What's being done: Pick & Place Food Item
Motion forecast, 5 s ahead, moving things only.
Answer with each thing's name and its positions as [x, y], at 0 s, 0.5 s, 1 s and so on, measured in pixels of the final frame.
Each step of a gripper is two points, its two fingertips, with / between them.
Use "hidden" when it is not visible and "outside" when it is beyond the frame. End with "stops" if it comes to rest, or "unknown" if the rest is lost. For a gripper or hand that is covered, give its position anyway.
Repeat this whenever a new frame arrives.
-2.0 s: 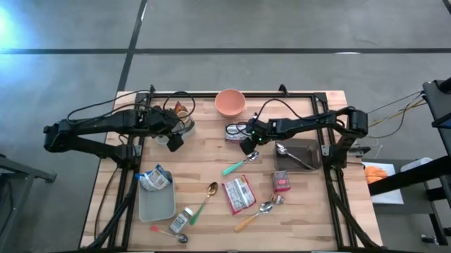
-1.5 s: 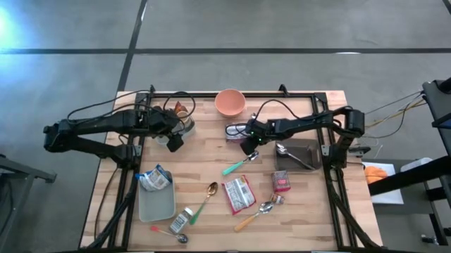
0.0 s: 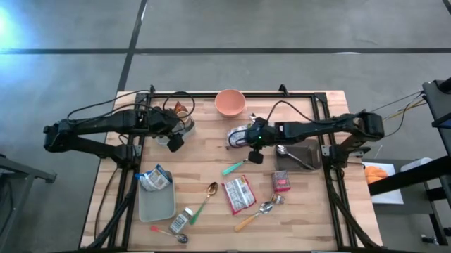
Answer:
silver snack pouch with green edge: [240, 136] [242, 146] [247, 183] [246, 192] [240, 195] [232, 197] [227, 194] [225, 191] stops
robot's left gripper: [174, 122]/[183, 135] [188, 123]/[195, 136] [206, 132]/[209, 143] [223, 145]/[220, 155] [228, 163]/[216, 176] [229, 171]/[215, 185] [227, 174]/[213, 187] [225, 177]/[215, 186] [221, 181]/[218, 184] [220, 182]/[217, 184] [218, 184]/[218, 184]
robot's right gripper: [246, 142]/[246, 142] [247, 146]/[247, 146] [254, 175]/[254, 175] [254, 184]/[254, 184] [247, 188]/[247, 188] [238, 191]/[238, 191] [232, 187]/[232, 187] [231, 185]/[231, 185] [231, 185]/[231, 185] [233, 186]/[233, 186] [233, 185]/[229, 182]

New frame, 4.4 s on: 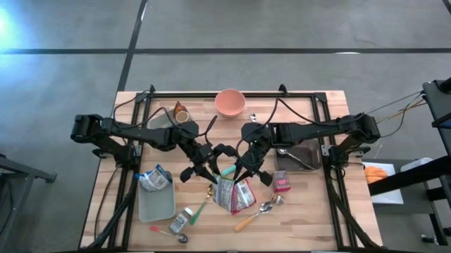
silver snack pouch with green edge: [225, 193] [224, 193] [219, 192] [195, 169] [175, 179] [169, 182] [164, 185] [160, 187] stops
robot's left gripper: [221, 182]/[217, 185] [218, 183]/[218, 184] [213, 182]/[213, 182] [188, 163]/[188, 163] [169, 174]/[169, 174] [157, 183]/[157, 184] [155, 183]/[155, 184] [157, 187]/[157, 188] [154, 188]/[155, 189] [153, 186]/[153, 187] [151, 182]/[154, 189]
robot's right gripper: [233, 186]/[233, 185] [232, 184]/[231, 183] [240, 189]/[229, 179] [245, 191]/[235, 180] [245, 192]/[236, 181] [247, 193]/[238, 182] [247, 193]/[238, 182] [247, 193]/[238, 182] [249, 196]/[239, 185] stops

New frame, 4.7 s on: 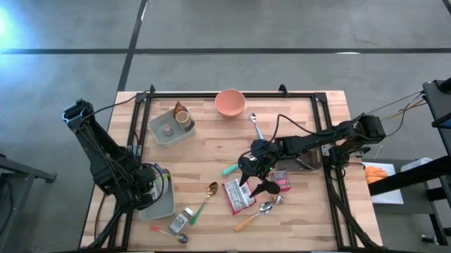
robot's left gripper: [152, 184]/[153, 186] [150, 179]/[153, 189] [147, 173]/[151, 183] [150, 170]/[154, 180] [161, 163]/[166, 171] [176, 140]/[183, 146] [185, 137]/[192, 144] stops
robot's right gripper: [249, 197]/[240, 187] [250, 199]/[240, 188] [250, 200]/[241, 189] [250, 200]/[240, 189] [244, 192]/[238, 180] [245, 178]/[241, 165] [241, 165]/[246, 154] [241, 145]/[250, 139] [251, 129]/[262, 126] [250, 132]/[261, 128] [255, 136]/[263, 132]

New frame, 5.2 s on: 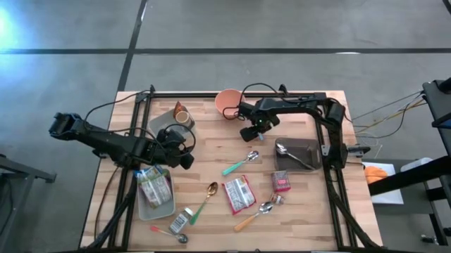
blue-handled spoon: [257, 126] hidden hidden hidden [290, 153] [290, 157] [290, 159] [290, 161] [290, 162] stops
robot's right gripper: [256, 135]/[261, 133] [258, 133]/[259, 133] [264, 128]/[265, 127] [291, 139]/[292, 138] [307, 157]/[308, 156] [304, 163]/[304, 162] [299, 165]/[299, 164] [298, 169]/[299, 167] [298, 171]/[299, 168] [295, 171]/[296, 168] [292, 173]/[296, 167]

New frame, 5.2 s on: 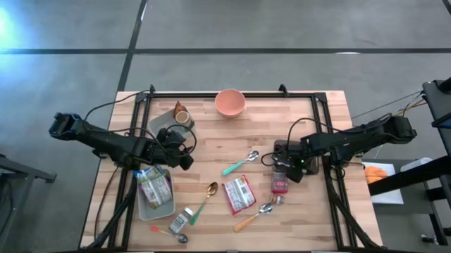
robot's right gripper: [292, 174]/[296, 166] [287, 172]/[292, 163] [288, 167]/[294, 158] [281, 165]/[290, 160] [285, 194]/[287, 182] [279, 212]/[280, 198] [279, 209]/[279, 195] [280, 210]/[280, 197] [280, 207]/[282, 199] [282, 213]/[286, 200] [275, 218]/[280, 202]

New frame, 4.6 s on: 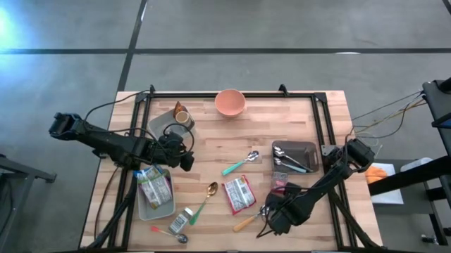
robot's left gripper: [187, 147]/[193, 153] [186, 147]/[193, 153] [186, 147]/[193, 153] [186, 147]/[193, 153] [186, 147]/[193, 153] [186, 147]/[193, 153] [186, 147]/[193, 153] [186, 147]/[193, 153] [187, 147]/[193, 153] [200, 150]/[205, 156] [215, 156]/[218, 161]
robot's right gripper: [281, 214]/[285, 200] [272, 217]/[278, 201] [272, 210]/[277, 193] [271, 207]/[275, 190] [272, 205]/[274, 194] [273, 203]/[274, 197] [271, 207]/[276, 192] [268, 201]/[273, 191] [269, 203]/[273, 195] [269, 205]/[271, 196] [250, 178]/[252, 169]

